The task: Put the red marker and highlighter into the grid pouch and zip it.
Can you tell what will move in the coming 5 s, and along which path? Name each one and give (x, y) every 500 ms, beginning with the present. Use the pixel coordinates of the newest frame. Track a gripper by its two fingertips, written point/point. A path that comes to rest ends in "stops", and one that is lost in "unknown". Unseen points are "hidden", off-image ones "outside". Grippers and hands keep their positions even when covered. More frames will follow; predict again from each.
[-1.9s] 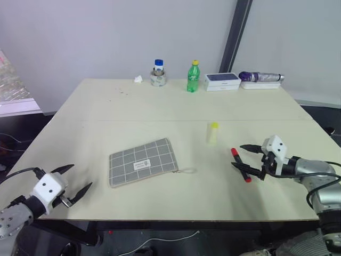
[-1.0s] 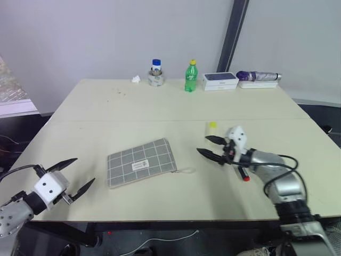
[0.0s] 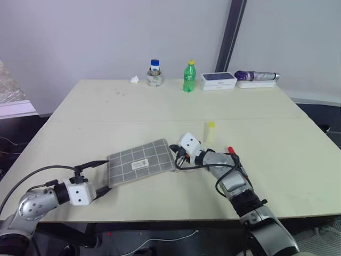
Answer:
gray grid pouch: (141, 163) (139, 160) (136, 156) (135, 154) (138, 150) (152, 142) (154, 140) (148, 140) (151, 137) stops
yellow highlighter: (210, 132) (209, 132) (208, 132) (209, 132) (211, 132) (210, 132) (210, 132) (210, 132) (210, 132) (210, 132) (202, 127)
left gripper: (109, 161)/(112, 188) (115, 166)/(115, 182) (118, 170)/(116, 176) (119, 168)/(118, 174) (125, 163)/(125, 168) (139, 153)/(140, 158) (141, 150)/(141, 155) (136, 151)/(136, 155) (137, 146)/(138, 151) stops
right gripper: (169, 146)/(170, 148) (175, 143)/(171, 150) (187, 134)/(175, 149) (176, 152)/(170, 158) (162, 156)/(160, 160) (145, 159)/(143, 162) (148, 157)/(145, 167) (209, 136)/(193, 146) (219, 128)/(204, 131) (216, 134)/(203, 136) (206, 132)/(200, 136)

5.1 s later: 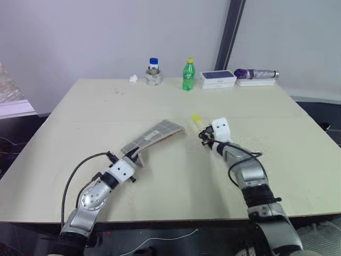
gray grid pouch: (153, 137) (159, 138) (156, 137) (159, 146) (160, 148) (160, 151) (151, 149) (155, 147) (160, 146) (164, 147) (170, 149)
yellow highlighter: (200, 126) (190, 148) (184, 142) (176, 150) hidden hidden hidden hidden hidden hidden hidden
red and black marker: hidden hidden (237, 163) (237, 163) (236, 162) (236, 162) hidden (229, 158) (220, 153) (200, 153) (183, 157)
left gripper: (139, 147)/(140, 153) (143, 147)/(143, 151) (144, 150)/(143, 156) (145, 158)/(142, 164) (146, 157)/(144, 163) (145, 157)/(143, 162) (135, 158)/(132, 164) (140, 156)/(137, 162) (145, 155)/(142, 161) (150, 154)/(147, 160) (156, 152)/(154, 158)
right gripper: (204, 132)/(200, 135) (200, 149)/(193, 157) (192, 143)/(186, 150) (184, 148)/(181, 156) (169, 154)/(166, 160) (167, 156)/(163, 162) (205, 145)/(193, 164) (221, 145)/(210, 155) (224, 153)/(218, 158) (203, 154)/(200, 158) (182, 154)/(180, 158)

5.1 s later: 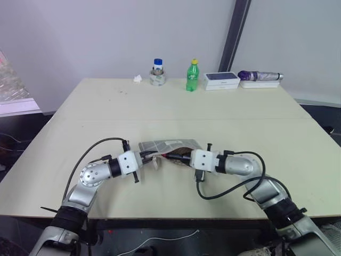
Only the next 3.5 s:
gray grid pouch: (172, 150) (176, 148) (178, 147) (183, 146) (187, 148) (192, 150) (183, 149) (174, 149)
red and black marker: (180, 157) (175, 152) (176, 149) (178, 147) hidden hidden hidden hidden
left gripper: (158, 151)/(156, 157) (161, 149)/(158, 155) (161, 147)/(159, 153) (164, 145)/(162, 151) (169, 146)/(168, 152) (175, 147)/(173, 154) (163, 148)/(162, 156) (151, 149)/(150, 158)
right gripper: (177, 154)/(176, 158) (175, 150)/(171, 158) (180, 147)/(173, 162) (180, 144)/(171, 162) (172, 152)/(167, 163) (165, 159)/(163, 165) (190, 154)/(187, 160) (213, 153)/(209, 159)

